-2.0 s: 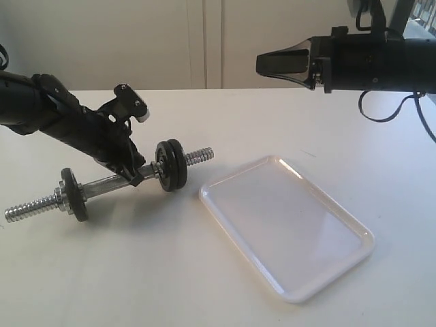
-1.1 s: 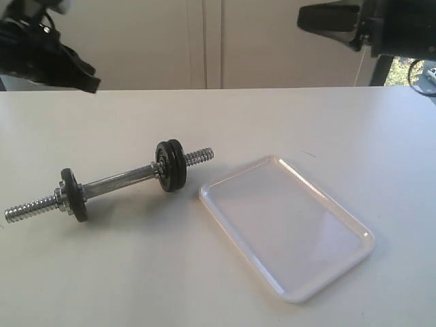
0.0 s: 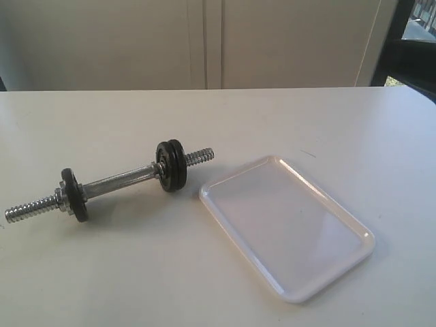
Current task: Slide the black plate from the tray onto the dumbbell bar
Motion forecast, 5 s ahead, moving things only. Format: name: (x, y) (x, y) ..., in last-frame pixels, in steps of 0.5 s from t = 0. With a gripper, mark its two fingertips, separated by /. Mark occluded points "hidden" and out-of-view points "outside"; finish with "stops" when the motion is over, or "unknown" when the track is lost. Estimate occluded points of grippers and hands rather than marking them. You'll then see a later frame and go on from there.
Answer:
robot's right gripper: (378, 54)/(378, 54) (380, 50)/(380, 50) outside outside outside outside outside stops

